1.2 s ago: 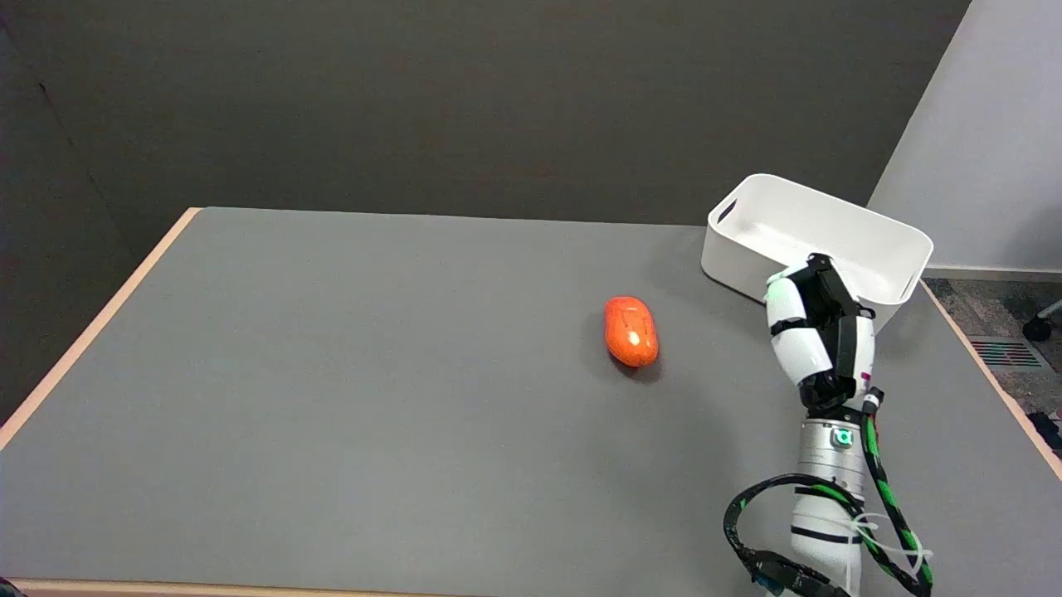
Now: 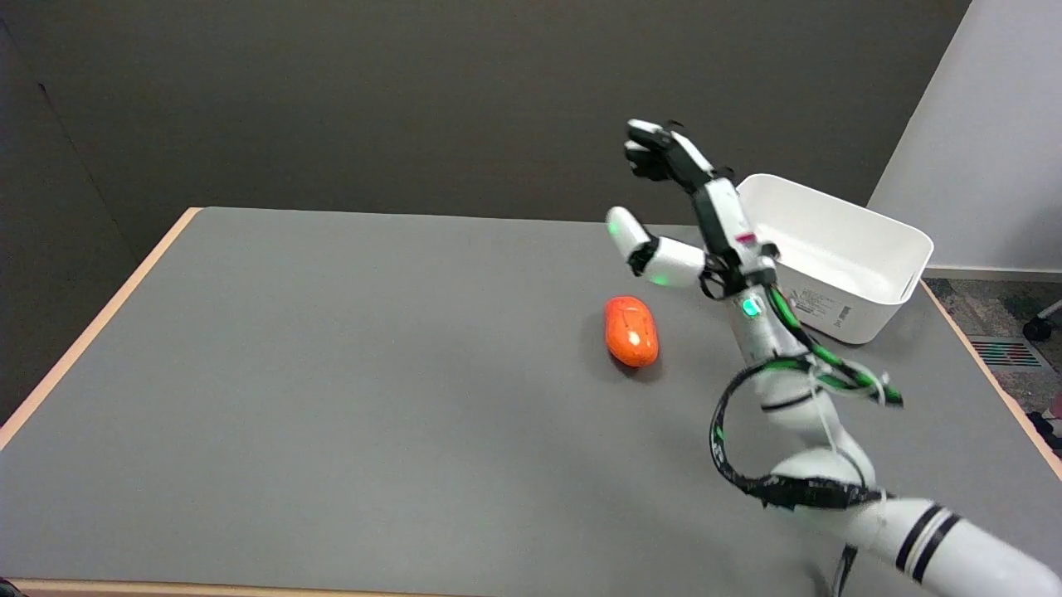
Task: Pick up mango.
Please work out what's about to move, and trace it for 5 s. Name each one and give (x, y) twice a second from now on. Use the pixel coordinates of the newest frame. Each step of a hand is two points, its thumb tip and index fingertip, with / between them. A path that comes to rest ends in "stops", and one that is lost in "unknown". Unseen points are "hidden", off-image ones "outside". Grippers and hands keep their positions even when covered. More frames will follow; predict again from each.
white five-fingered robot hand: (614, 212)/(629, 128) (630, 223)/(631, 134) (687, 254)/(679, 169) (672, 284)/(661, 192) (643, 323)/(628, 232) (626, 341)/(612, 254) (626, 331)/(617, 249) (614, 327)/(606, 249) (609, 330)/(605, 262) (612, 340)/(608, 275) (610, 349)/(606, 285)

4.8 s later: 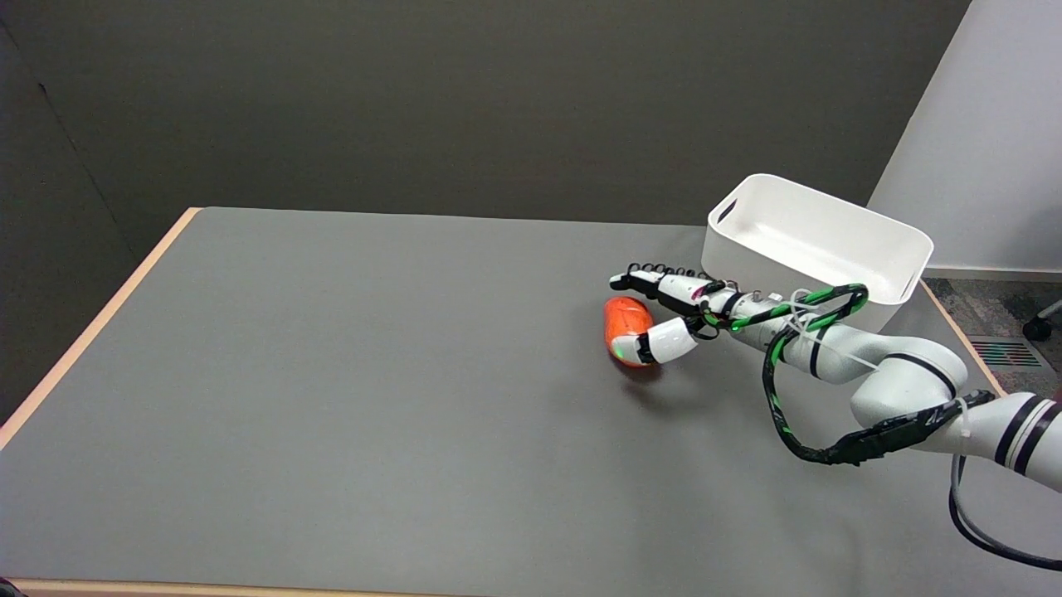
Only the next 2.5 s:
orange mango: (631, 332) (631, 333) (629, 336) (630, 341) (644, 335) (658, 328)
white five-fingered robot hand: (612, 345)/(609, 280) (608, 354)/(603, 291) (609, 361)/(596, 298) (615, 366)/(594, 305) (614, 354)/(599, 299) (611, 340)/(604, 292)

